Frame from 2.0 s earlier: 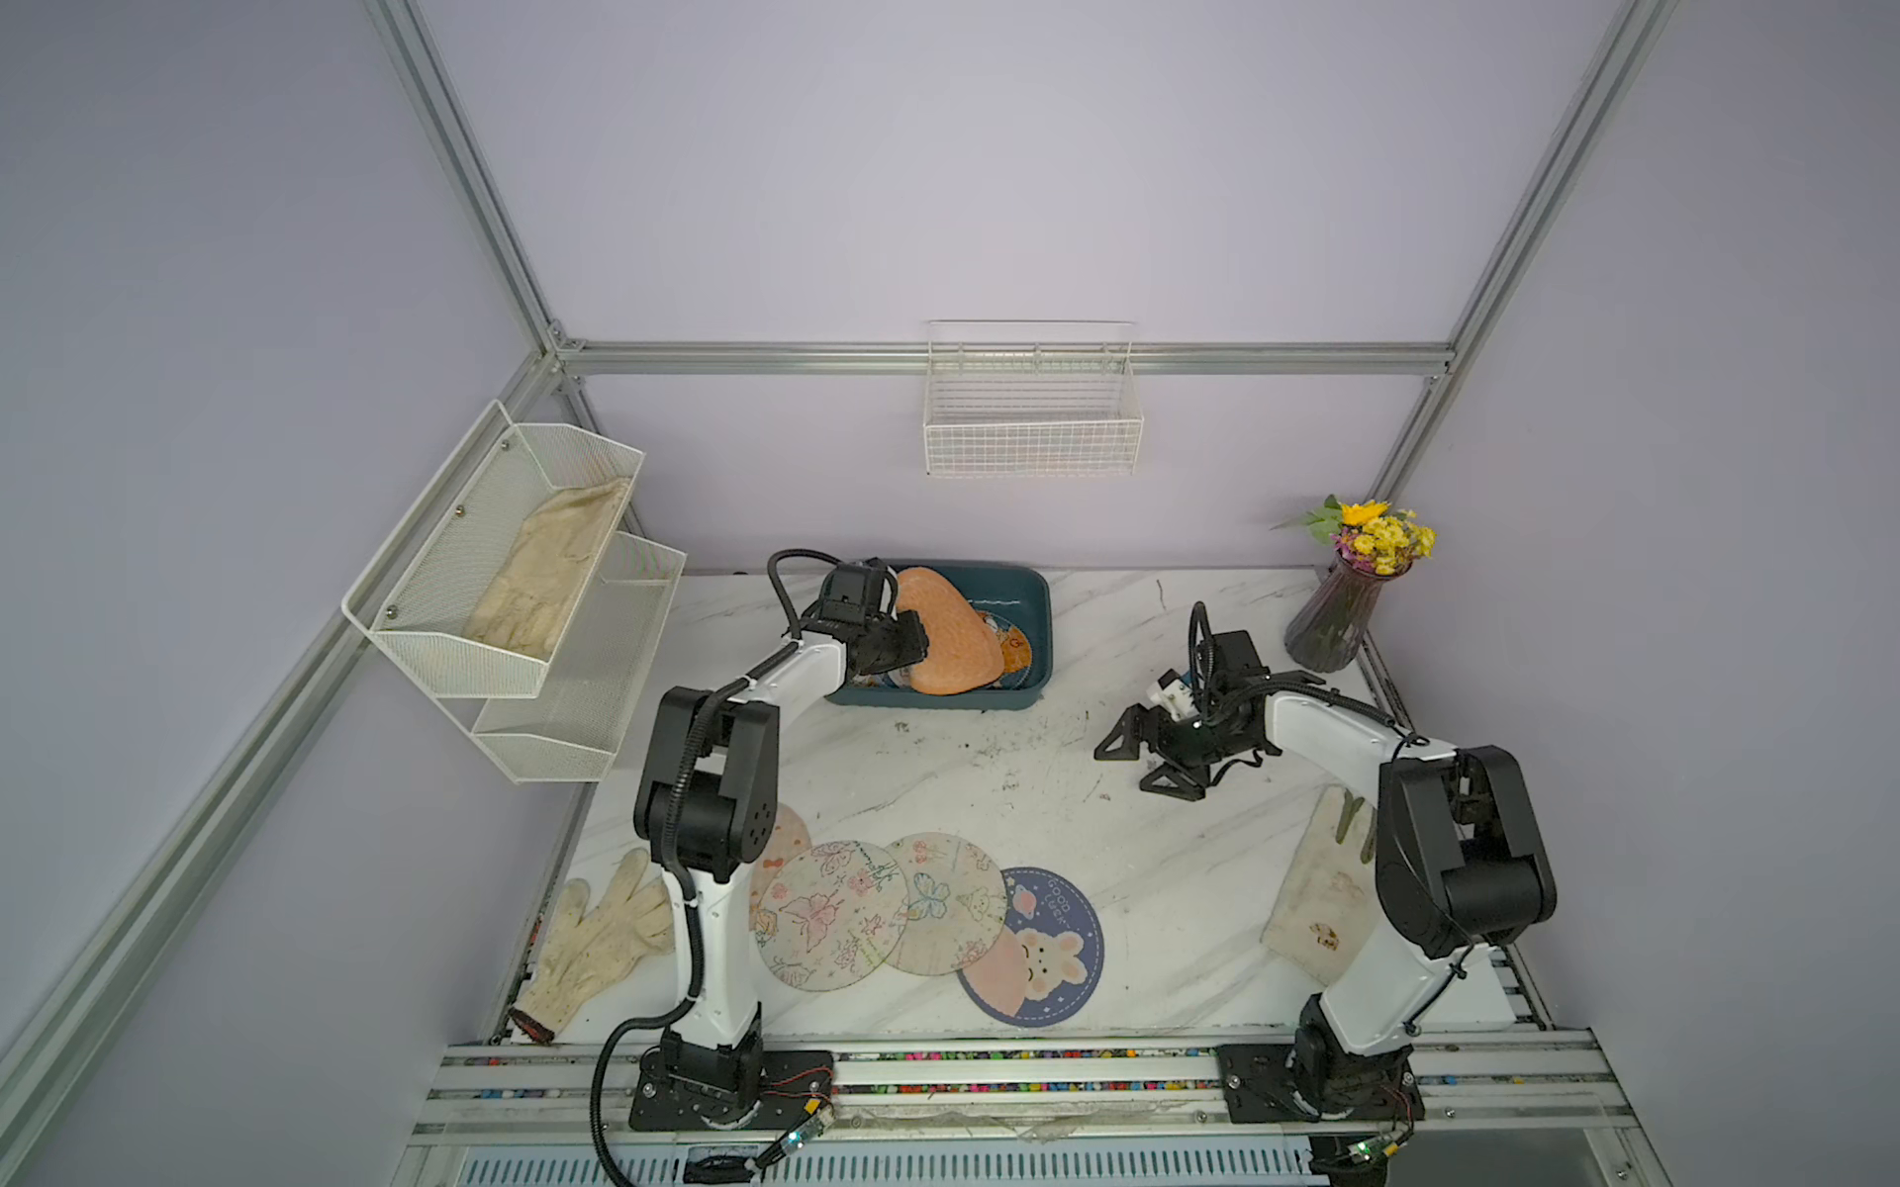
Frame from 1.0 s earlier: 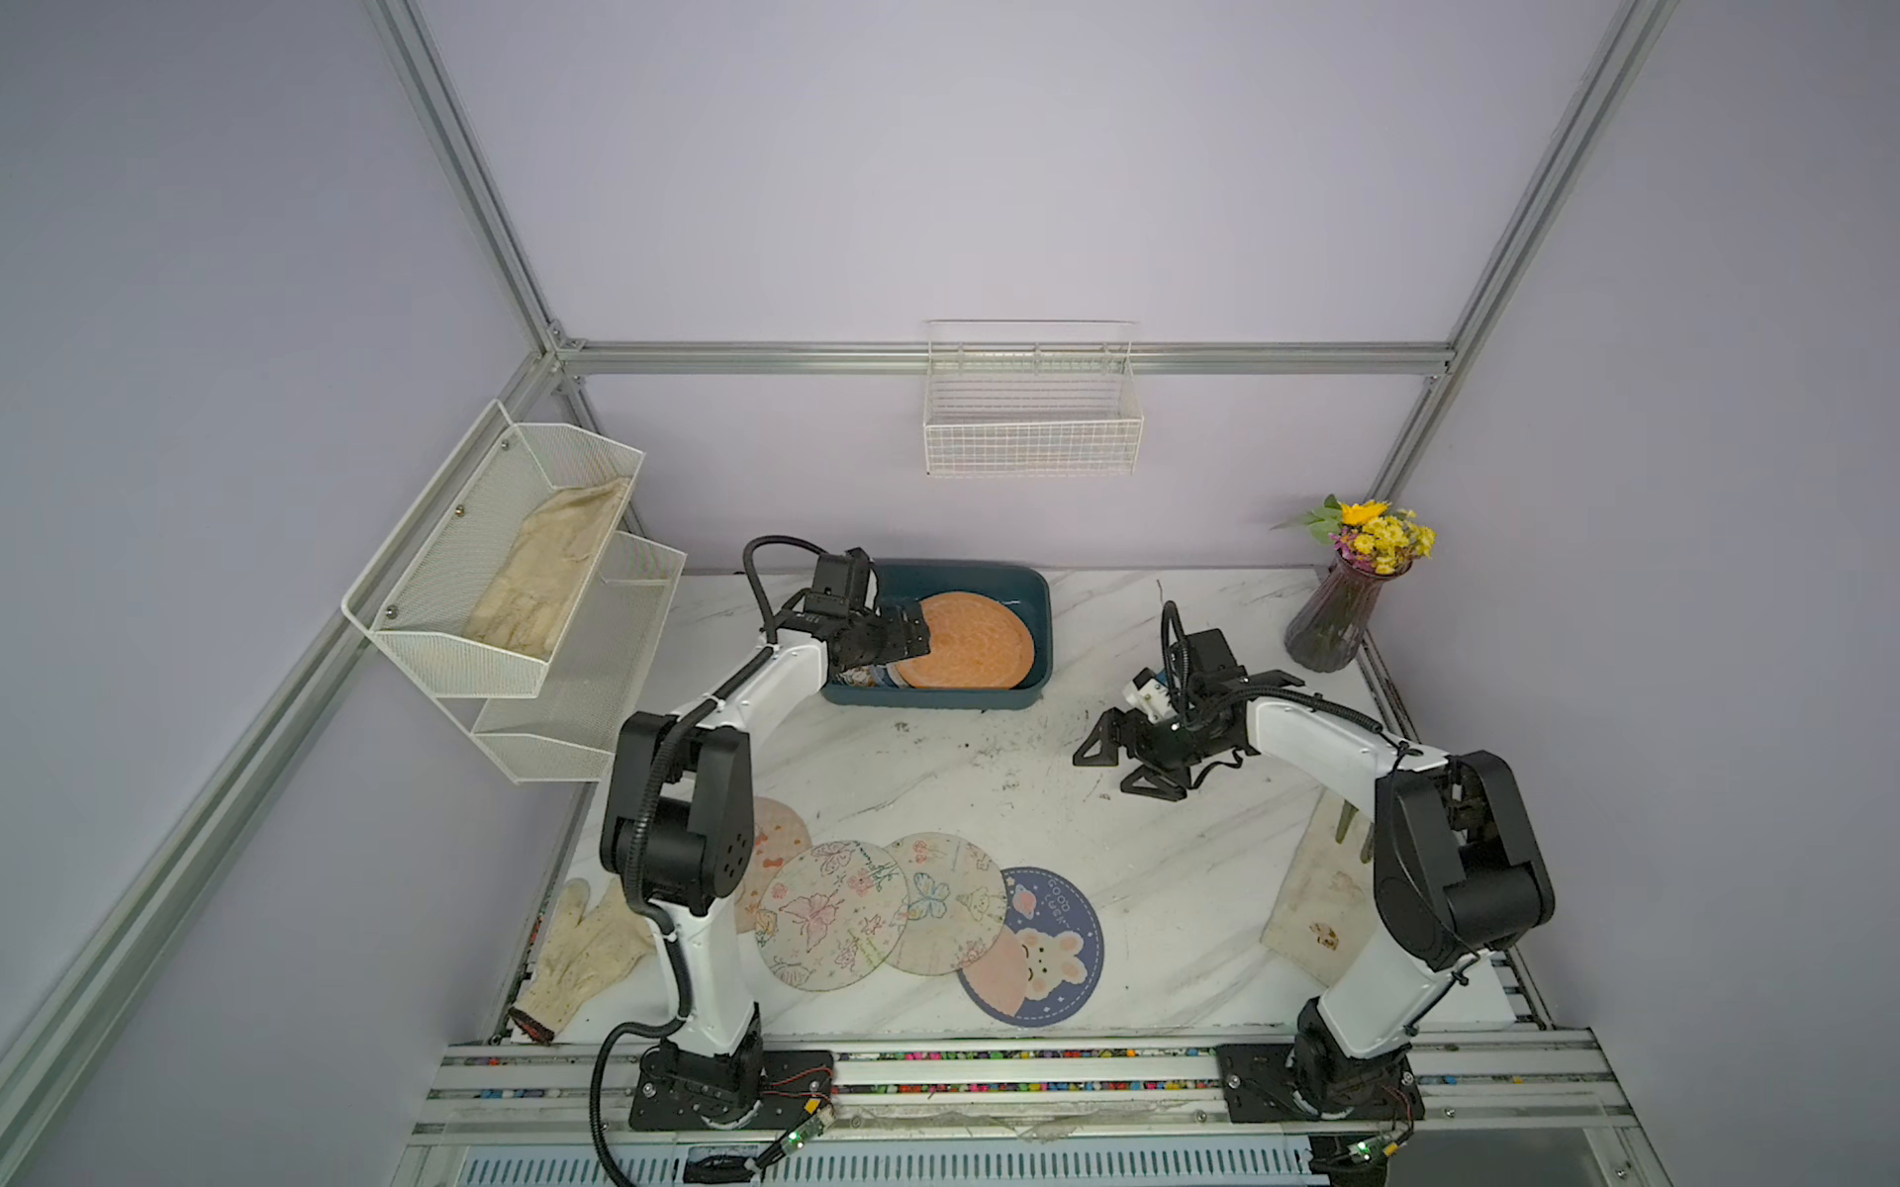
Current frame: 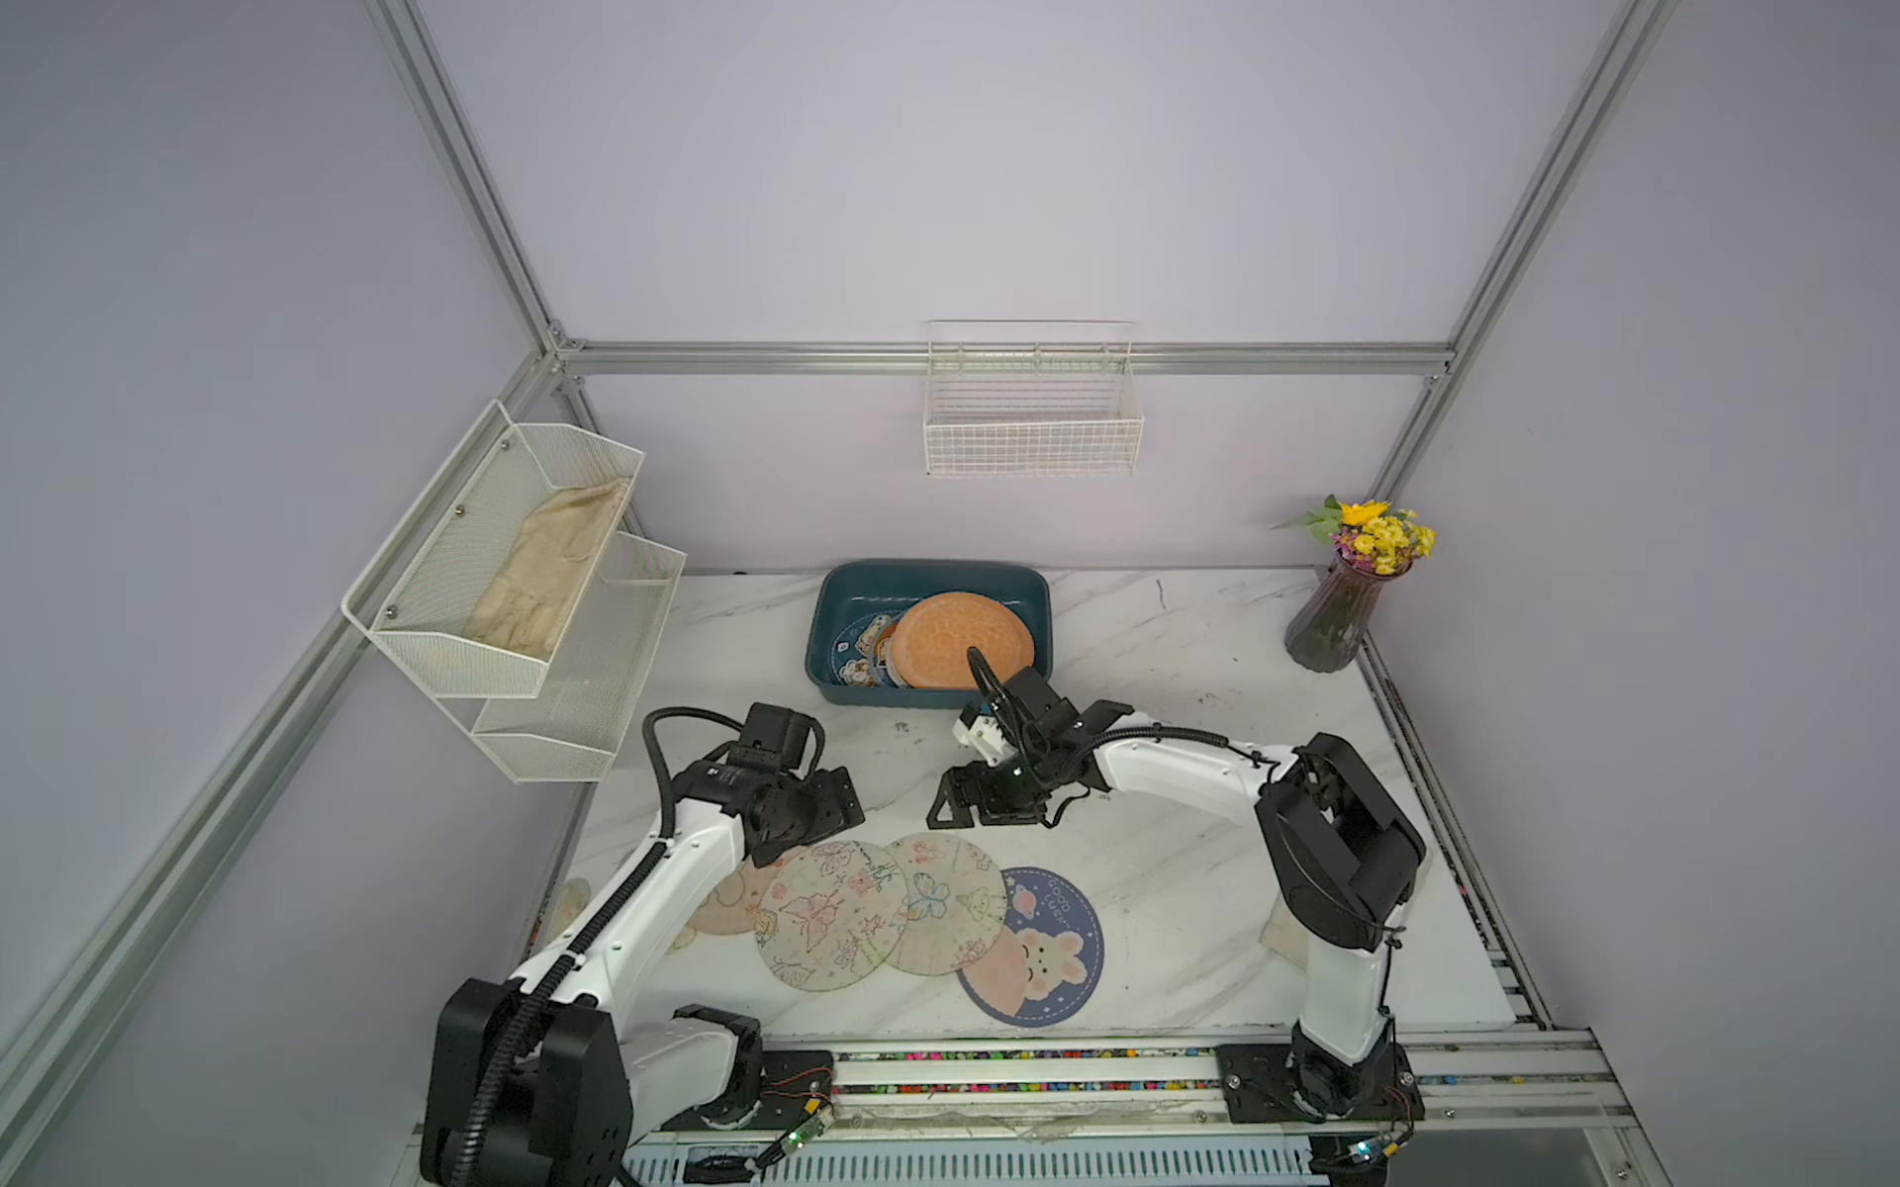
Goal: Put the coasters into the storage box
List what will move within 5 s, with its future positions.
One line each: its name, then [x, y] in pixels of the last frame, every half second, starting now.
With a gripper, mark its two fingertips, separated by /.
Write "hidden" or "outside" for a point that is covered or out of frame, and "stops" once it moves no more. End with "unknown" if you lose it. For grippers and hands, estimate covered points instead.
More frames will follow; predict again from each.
floral patterned coaster: [831, 914] [831, 914] [831, 914] [831, 914] [831, 914] [831, 914] [833, 914] [835, 914] [837, 914] [851, 846] [868, 761]
robot's left gripper: [793, 836]/[856, 808] [756, 902]/[821, 854] [756, 926]/[816, 872] [754, 929]/[809, 874] [759, 911]/[811, 860] [756, 910]/[805, 871] [762, 902]/[808, 867] [779, 893]/[821, 859] [786, 890]/[825, 859] [785, 889]/[836, 848] [789, 884]/[845, 840]
robot's right gripper: [930, 823]/[979, 822] [907, 832]/[957, 828] [882, 850]/[929, 842] [872, 869]/[919, 859] [871, 878]/[917, 867] [869, 877]/[913, 867] [868, 878]/[912, 869] [864, 886]/[901, 878] [869, 891]/[889, 887] [881, 886]/[884, 886] [885, 788]/[888, 788]

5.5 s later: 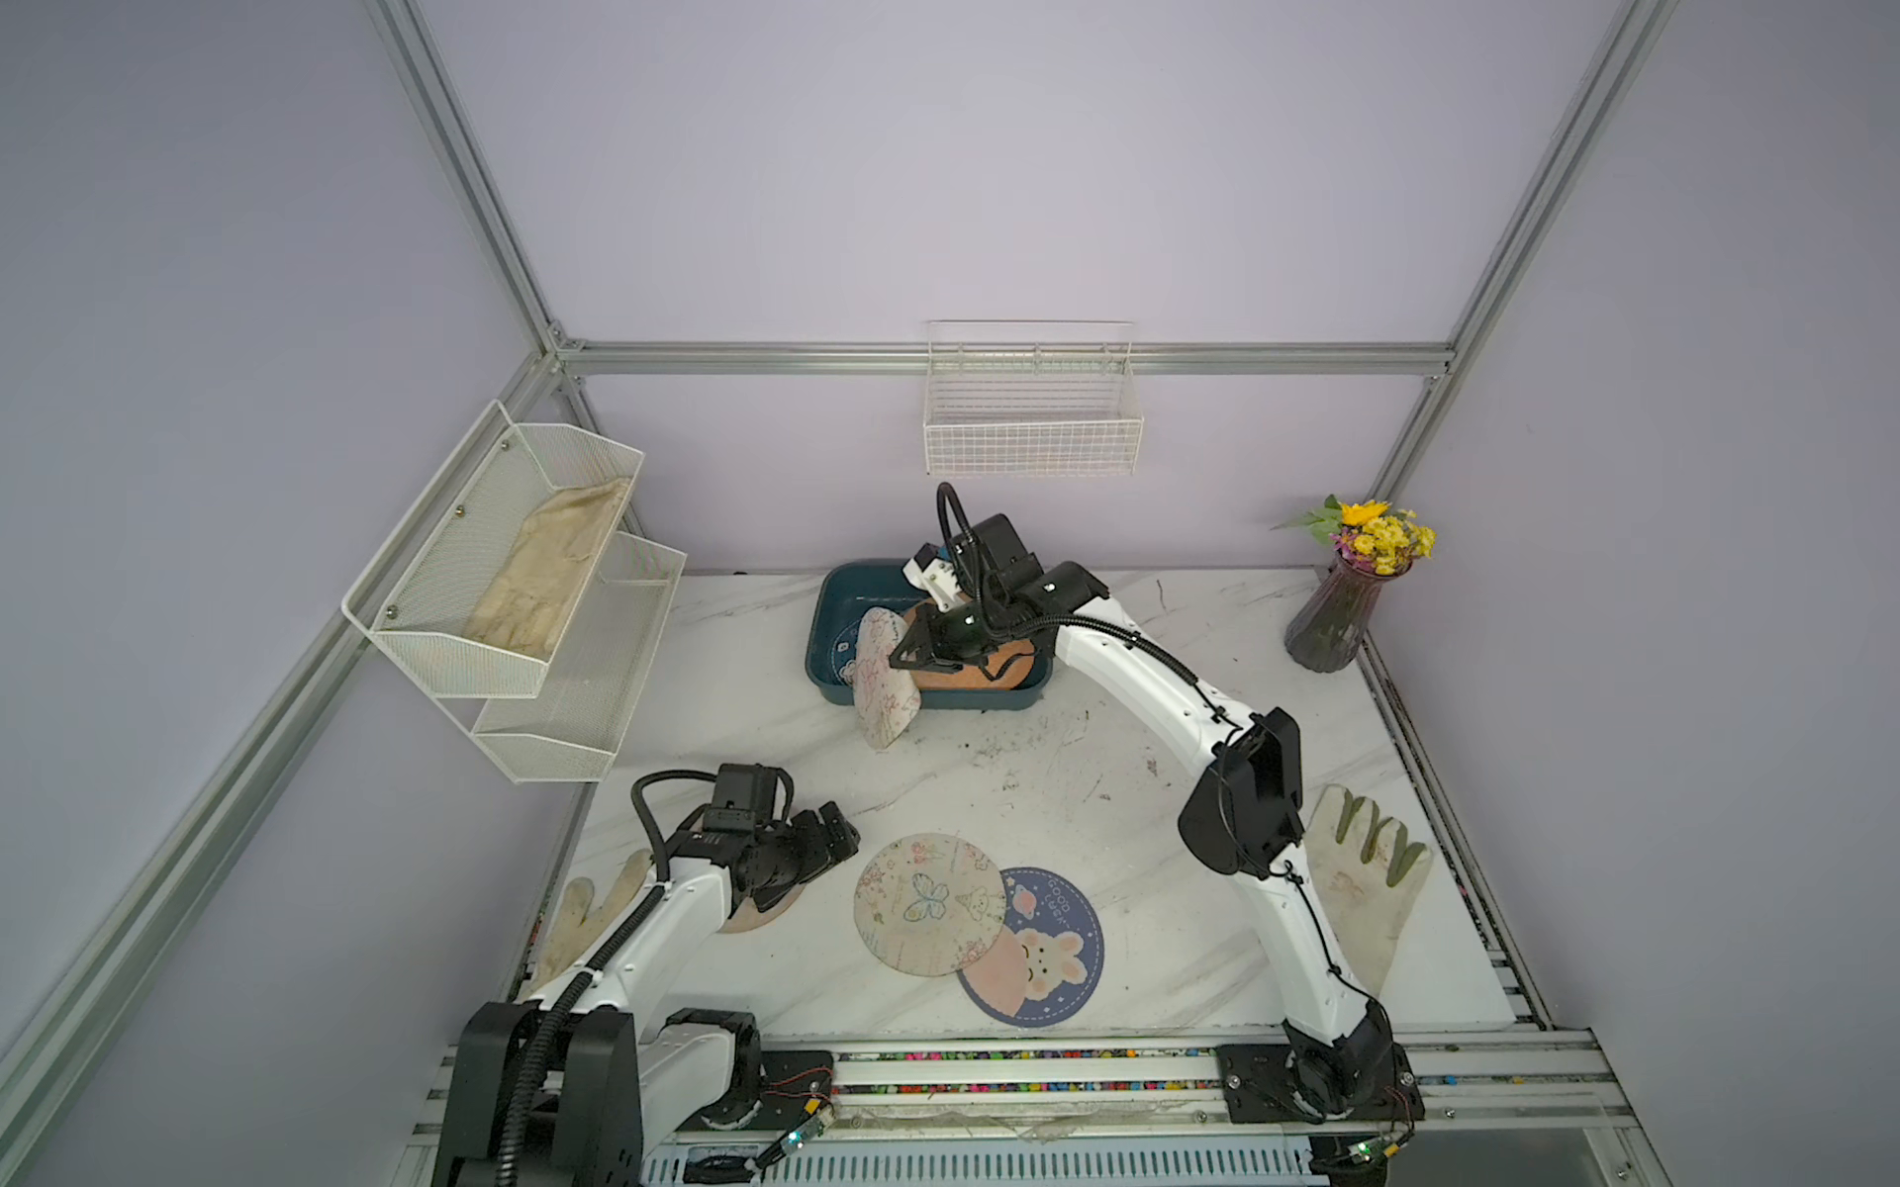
floral patterned coaster: [885, 677] [913, 628] [939, 611] [964, 640] stops
robot's left gripper: [800, 875]/[858, 837] [820, 876]/[878, 843] [828, 876]/[888, 846] [828, 877]/[889, 848] [831, 881]/[893, 854] [843, 889]/[907, 868] [852, 909]/[917, 891] [858, 913]/[921, 896] [866, 908]/[928, 891] stops
robot's right gripper: [888, 664]/[890, 665] [891, 621]/[893, 621] [971, 620]/[974, 620] [995, 625]/[1019, 634] [1007, 617]/[1043, 629] [997, 715]/[1038, 721] [966, 828]/[1008, 827] [962, 872]/[1003, 870] [967, 887]/[1007, 885] [961, 891]/[996, 890] [969, 892]/[971, 892]

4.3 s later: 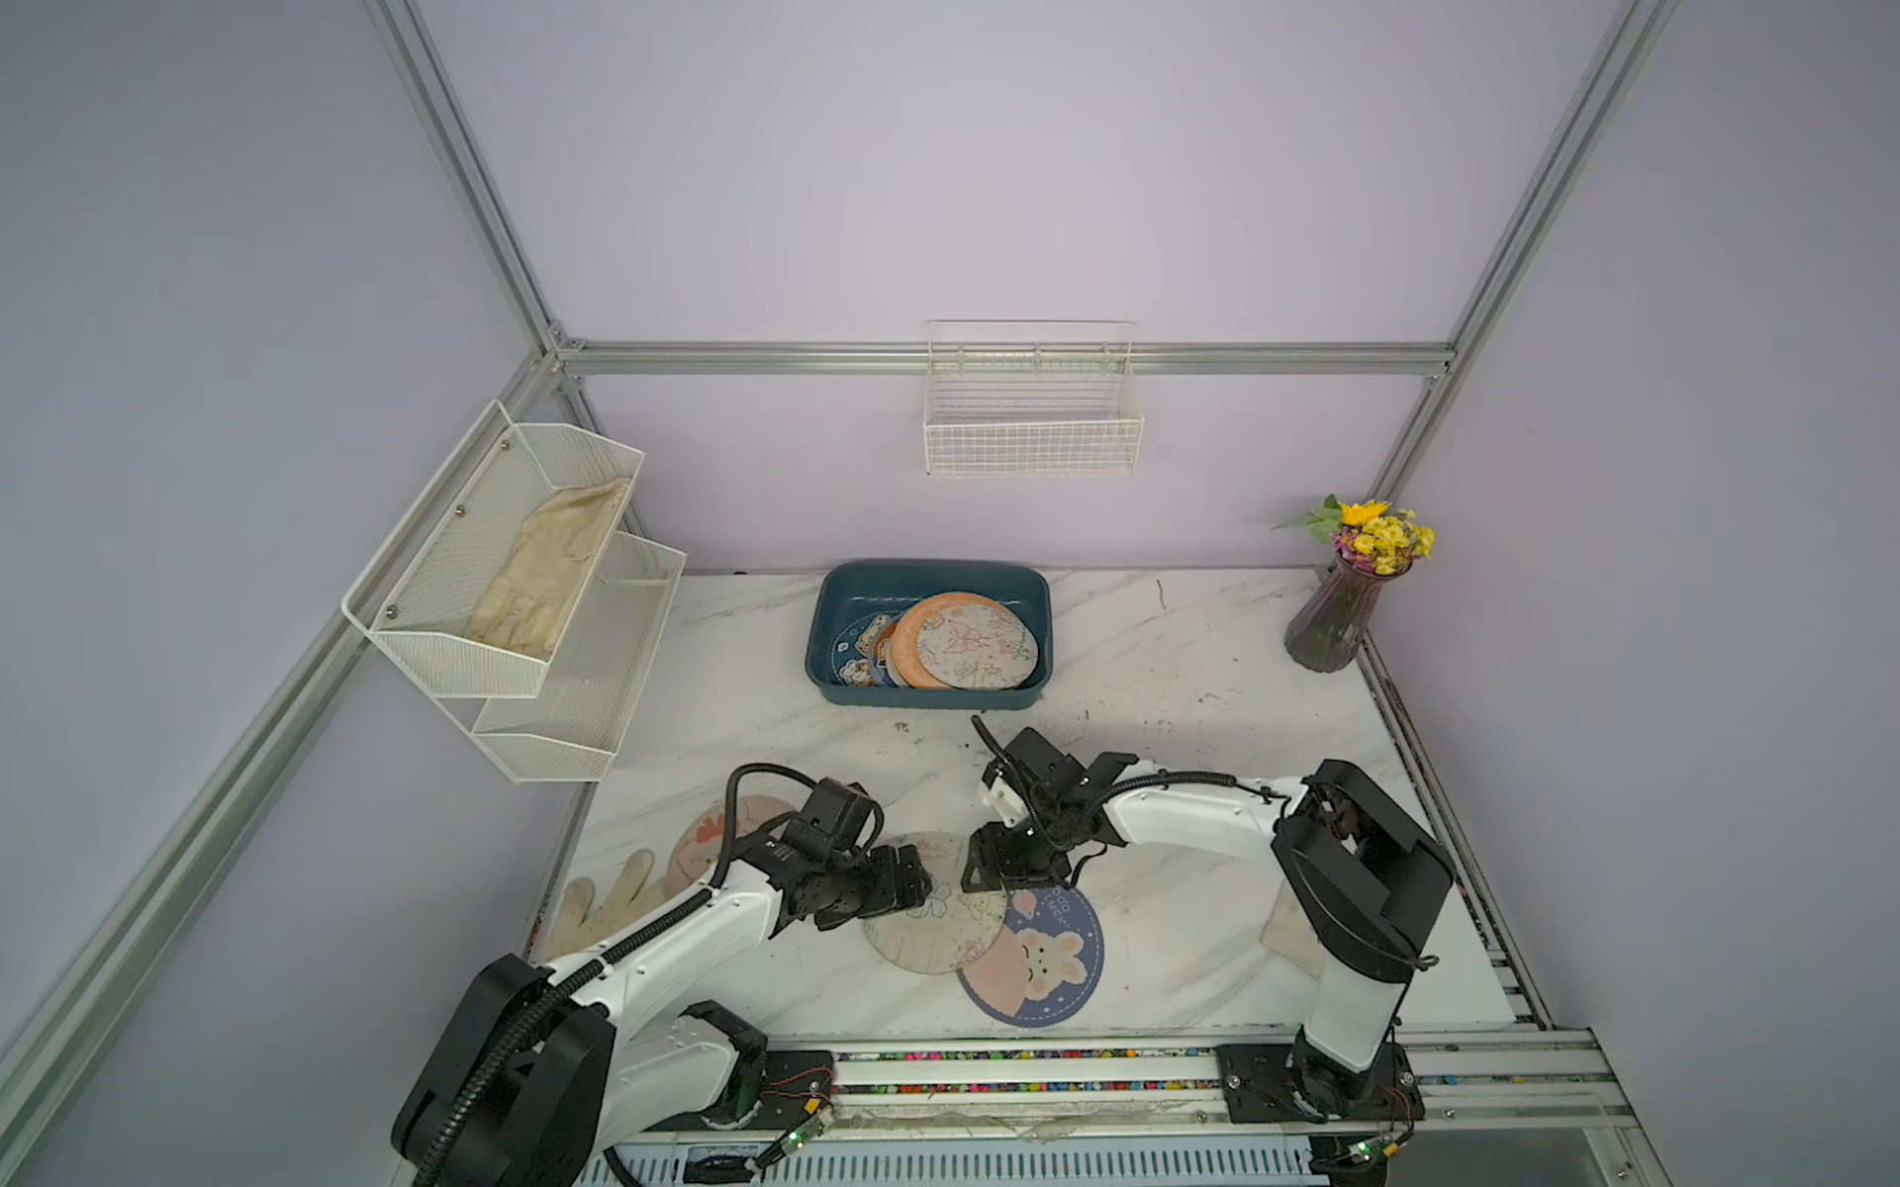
cream butterfly coaster: [932, 902] [932, 902] [917, 869] [907, 736] [920, 656] [944, 629] [956, 635] stops
robot's left gripper: [868, 908]/[930, 890] [873, 905]/[933, 888] [870, 903]/[934, 886] [858, 909]/[925, 892] [863, 900]/[930, 884] [864, 894]/[930, 876] [865, 892]/[931, 874] [872, 891]/[937, 874] [895, 894]/[960, 881] [926, 937]/[989, 925] [937, 955]/[995, 940]
robot's right gripper: [963, 889]/[1001, 887] [968, 894]/[981, 894] [956, 852]/[958, 853] [915, 725]/[917, 725] [900, 616]/[901, 617] [967, 626]/[969, 627] [990, 643]/[1008, 649] [1007, 638]/[1042, 646] [1037, 728]/[1076, 736] [1060, 857]/[1104, 857] [1073, 921]/[1119, 914]

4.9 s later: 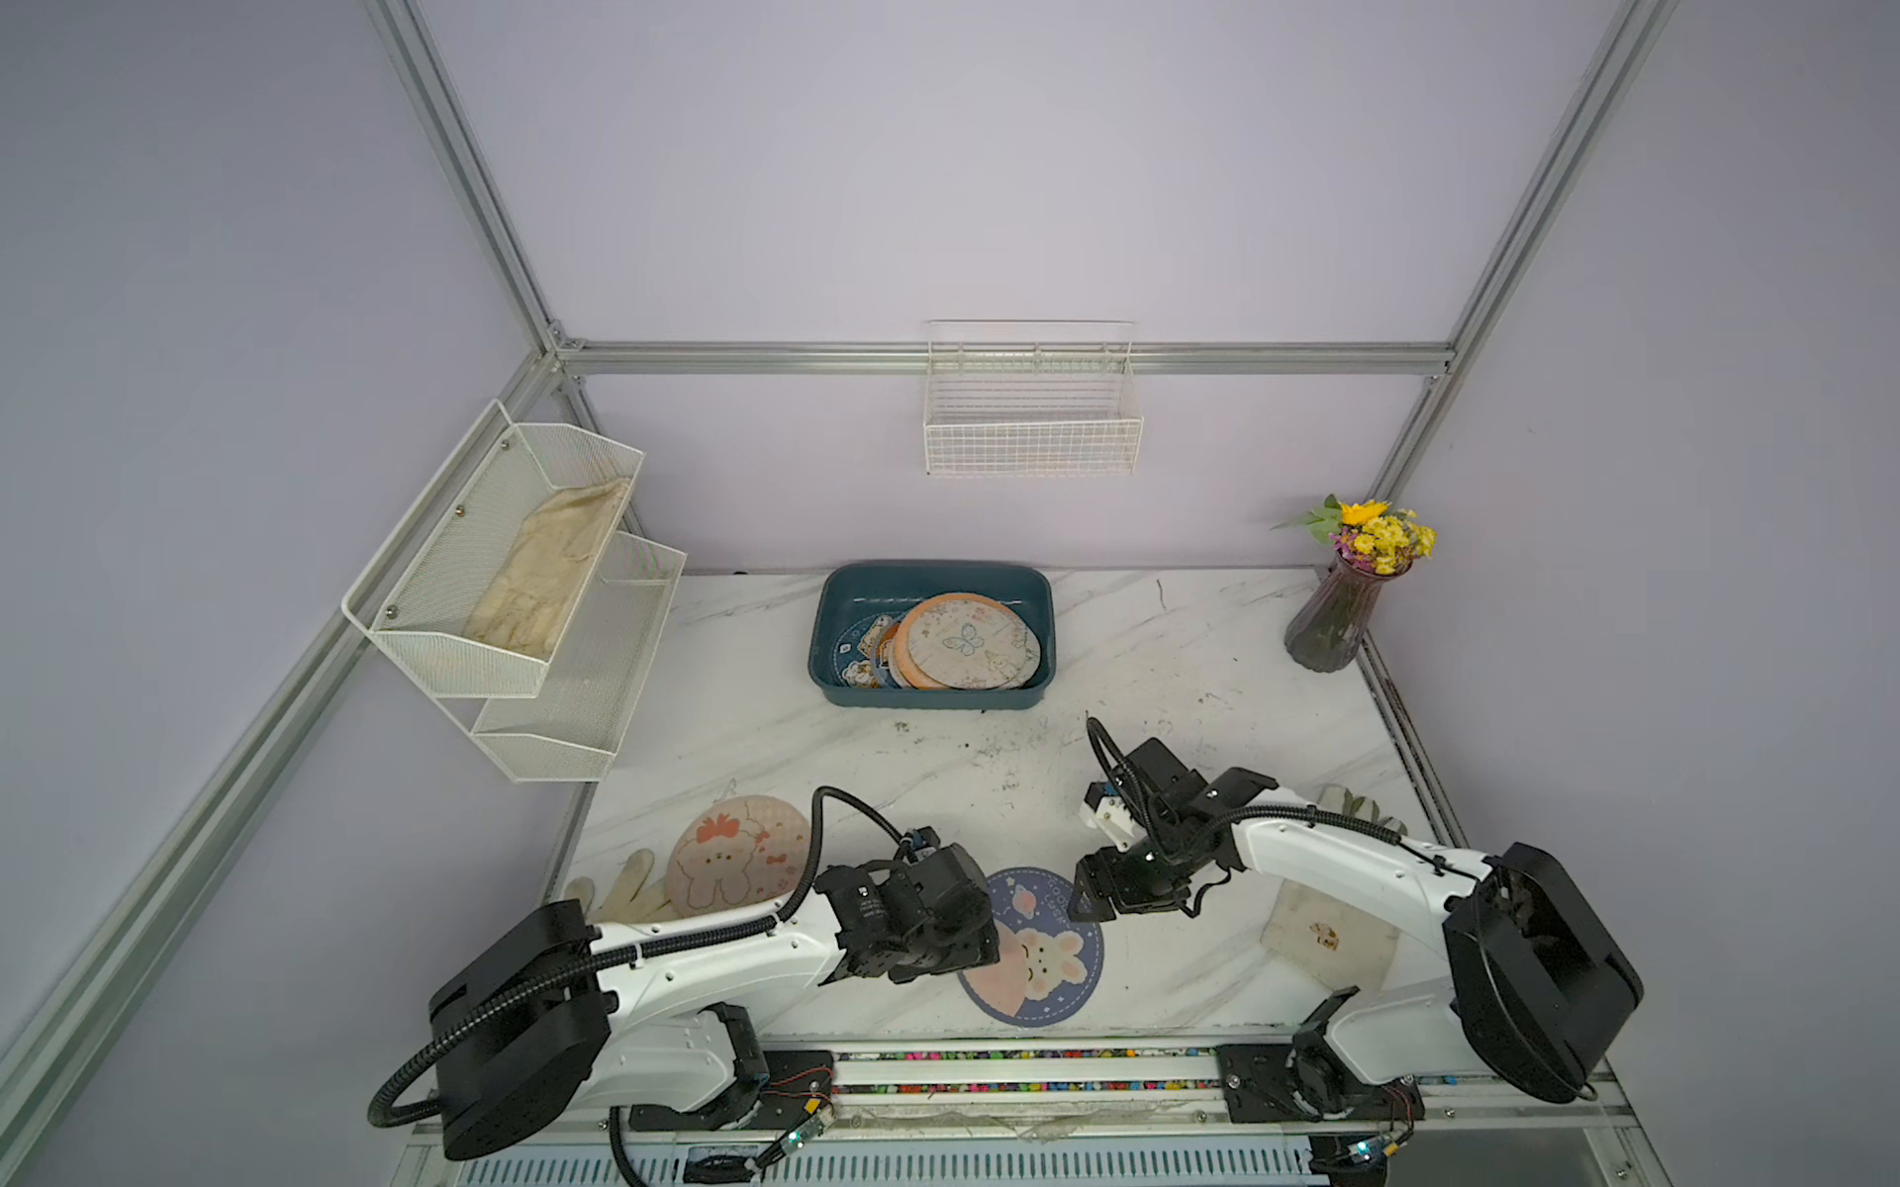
blue bunny coaster: [1027, 947] [1028, 947] [1029, 947] [1030, 947] [1030, 947] [1018, 947] [983, 822] [1021, 694] [1012, 617] [979, 629] [945, 642]
robot's left gripper: [937, 953]/[996, 939] [942, 956]/[997, 942] [954, 951]/[1008, 939] [963, 950]/[1014, 939] [975, 951]/[997, 947] [969, 940]/[970, 940] [968, 800]/[970, 800] [997, 661]/[999, 661] [997, 603]/[998, 602] [913, 624]/[925, 621] [861, 629]/[919, 616]
robot's right gripper: [1071, 915]/[1117, 909] [1070, 936]/[1117, 928] [1062, 939]/[1109, 931] [1058, 938]/[1103, 931] [1054, 936]/[1098, 930] [1039, 908]/[1084, 902] [1039, 848]/[1084, 850] [1046, 819]/[1090, 825] [1049, 789]/[1092, 799] stops

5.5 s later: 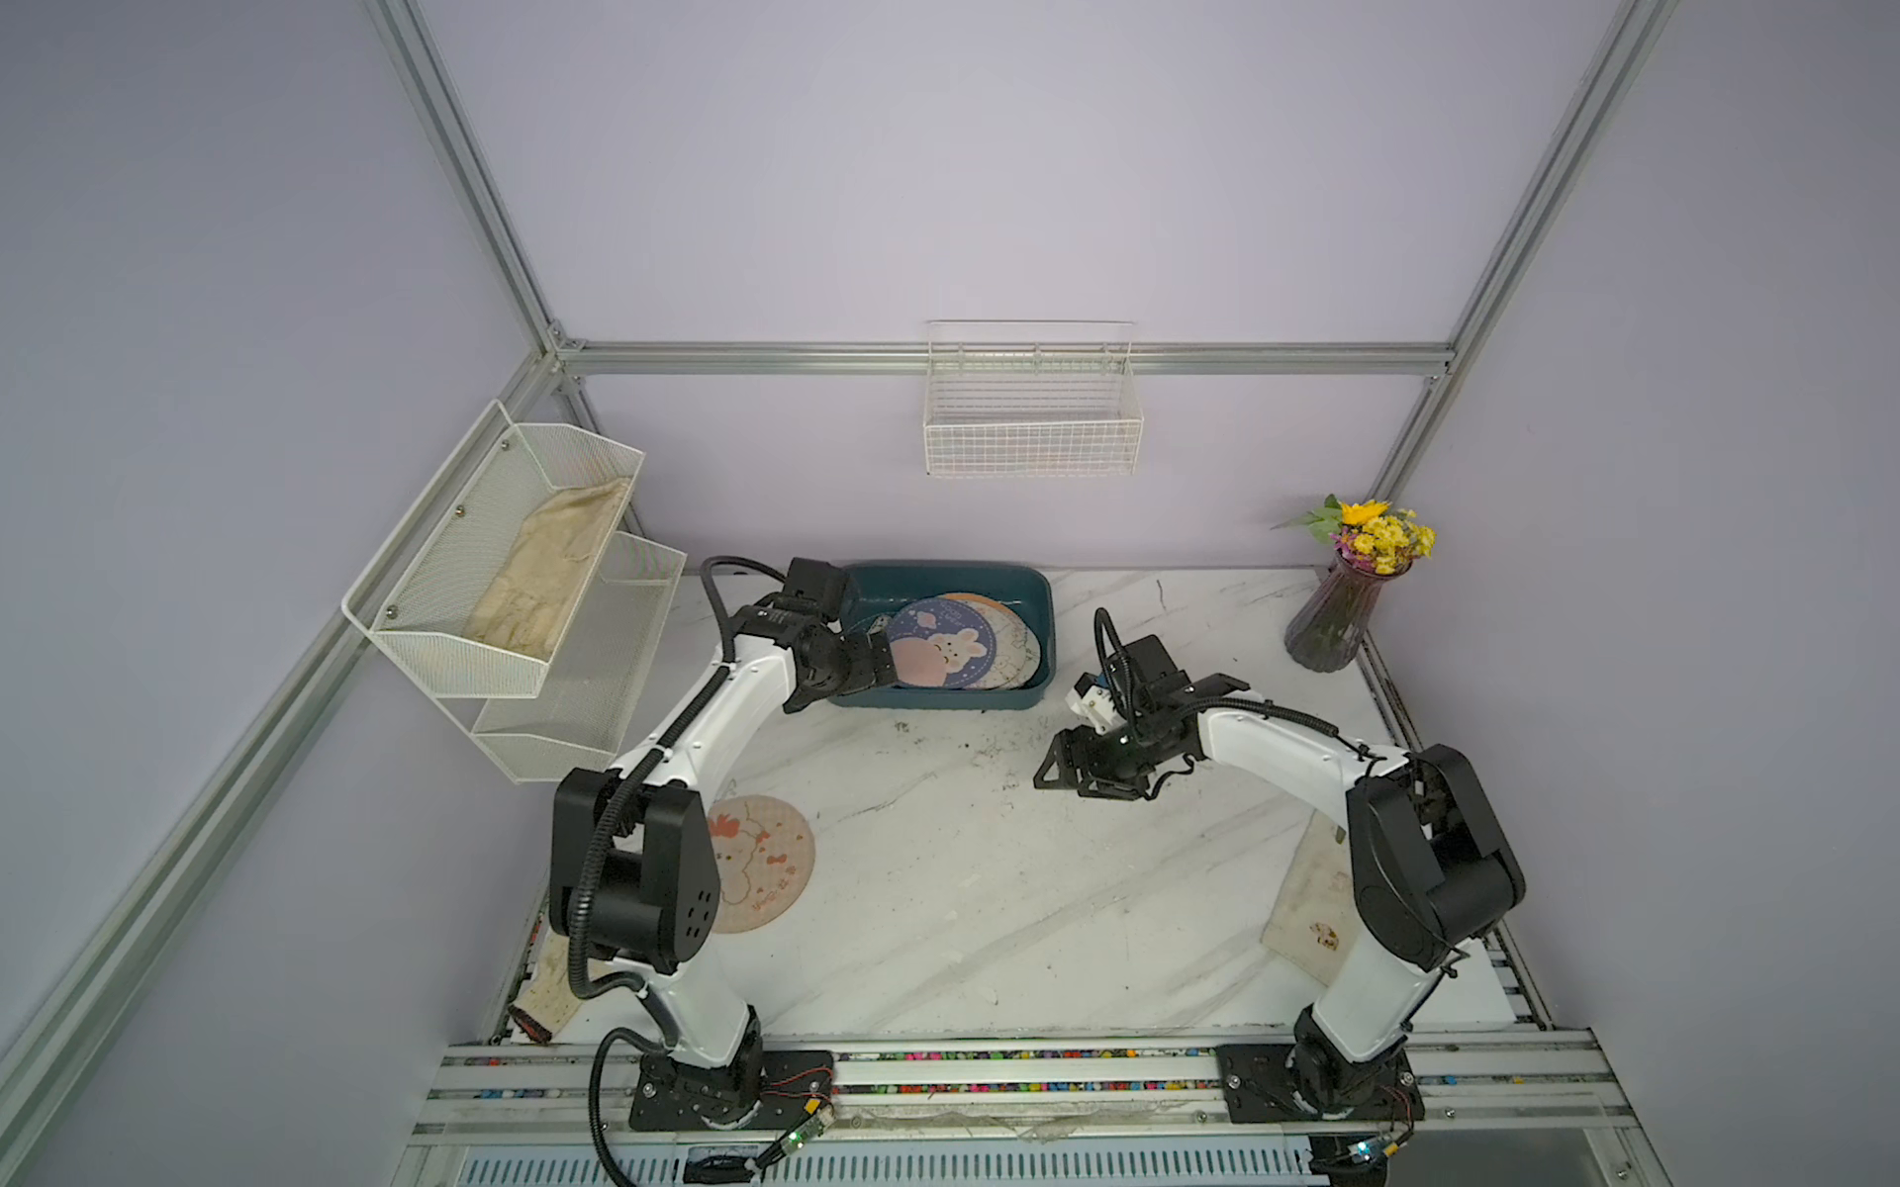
pink cartoon coaster: [739, 867] [739, 867] [739, 867] [739, 867] [739, 867] [744, 869] [756, 885] stops
robot's left gripper: [819, 691]/[888, 671] [742, 793]/[794, 764] [708, 791]/[750, 762] [702, 789]/[741, 762] [706, 795]/[745, 770] [724, 805]/[759, 782] [767, 816]/[801, 794] [799, 838]/[848, 809] [724, 878]/[788, 824] [699, 882]/[756, 824] [683, 889]/[737, 826]

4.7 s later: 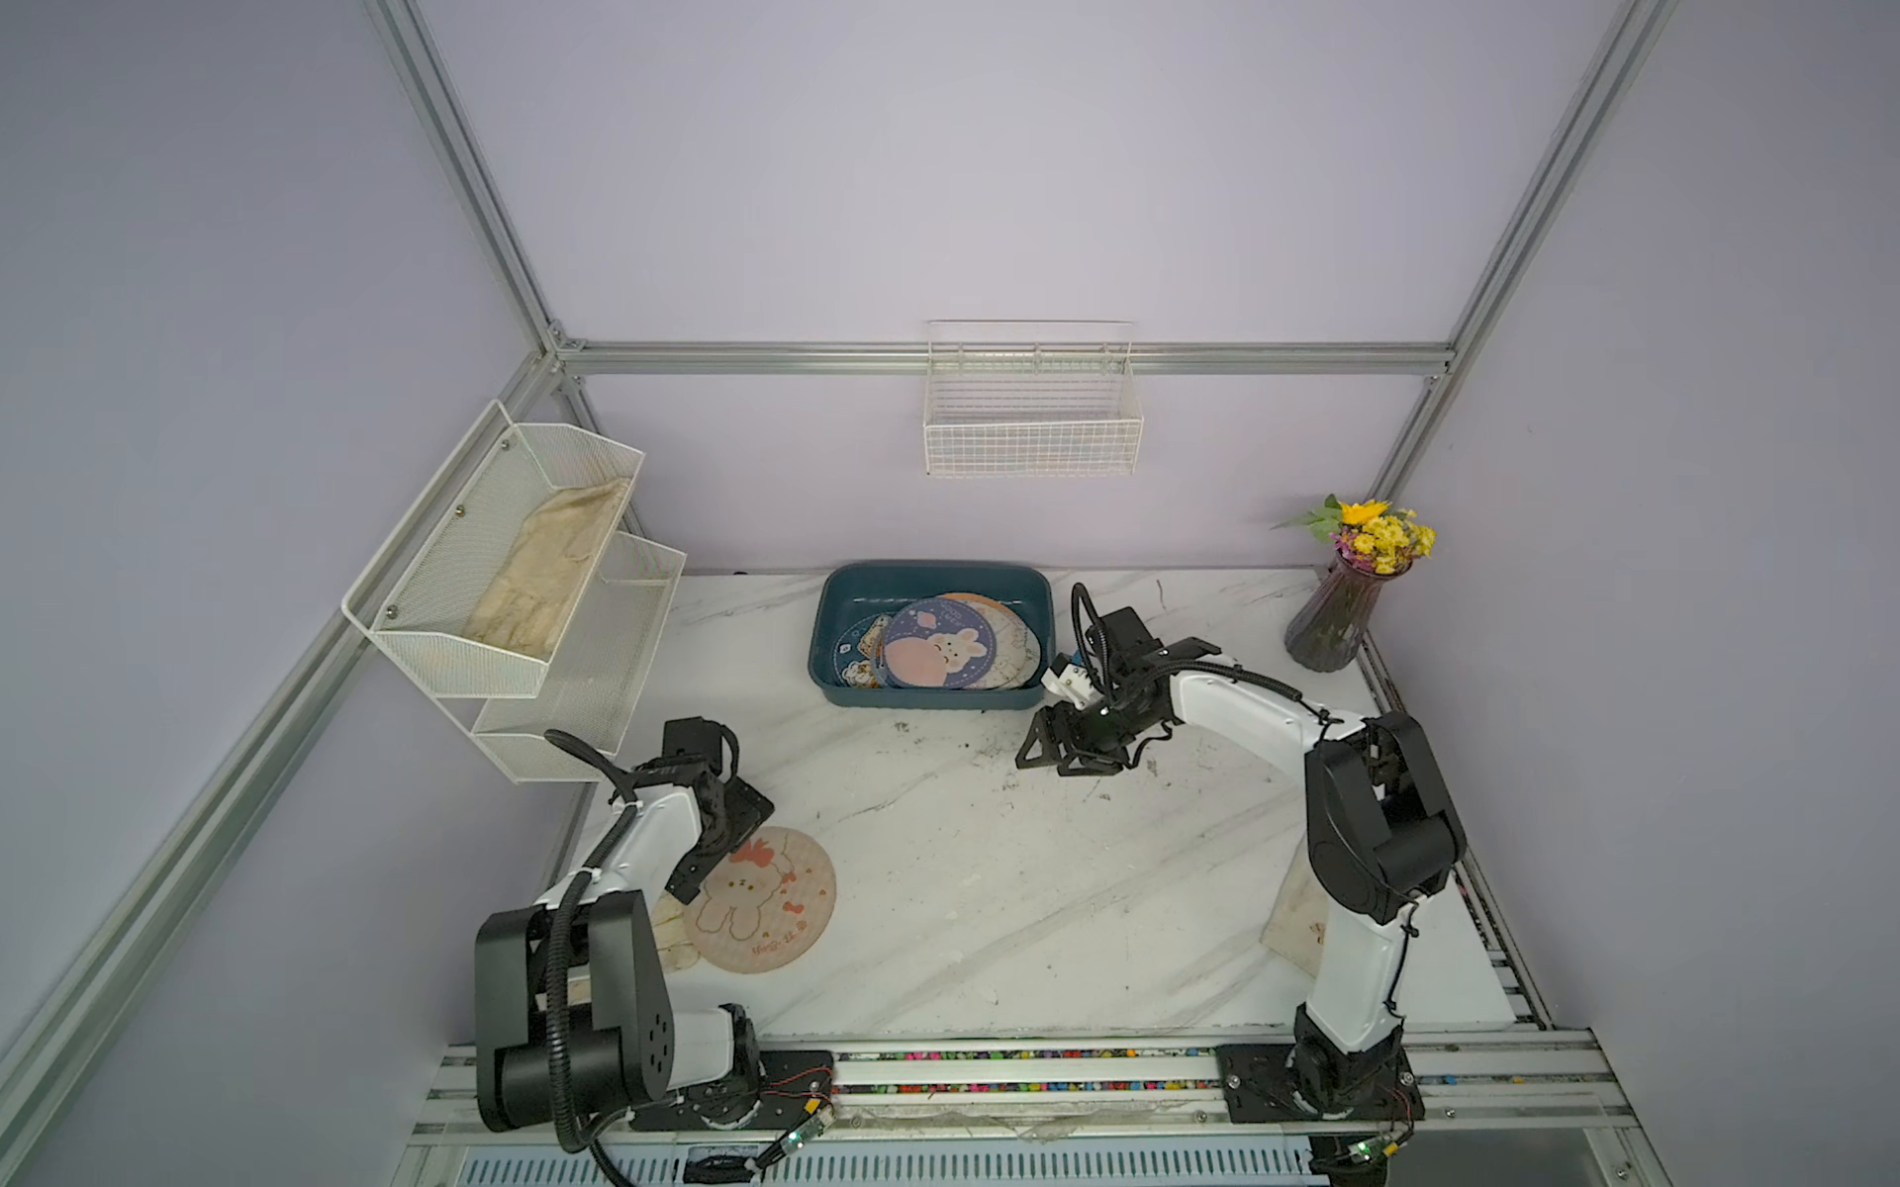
pink cartoon coaster: [760, 899] [760, 899] [764, 898] [784, 891] [814, 882] [819, 881] [821, 881] [827, 879] [857, 848] [878, 834] [882, 834]
cream work glove: [623, 941] [623, 941] [626, 940] [642, 932] [661, 918] [664, 914] [666, 910] [670, 903] [675, 893] stops
robot's left gripper: [693, 881]/[748, 821] [677, 912]/[730, 846] [690, 917]/[743, 851] [718, 908]/[776, 849] [749, 892]/[812, 842] [754, 897]/[817, 841] [766, 943]/[824, 881] [778, 934]/[835, 874] [818, 901]/[875, 847] [844, 891]/[905, 845] [797, 905]/[864, 866]
robot's right gripper: [1019, 763]/[1058, 771] [1018, 760]/[1057, 769] [1016, 753]/[1055, 762] [1016, 754]/[1055, 763] [993, 771]/[1033, 776] [970, 796]/[1009, 798] [969, 797]/[1008, 798] [969, 795]/[1007, 796] [969, 794]/[1007, 794] [966, 791]/[1005, 791] [946, 804]/[987, 803]

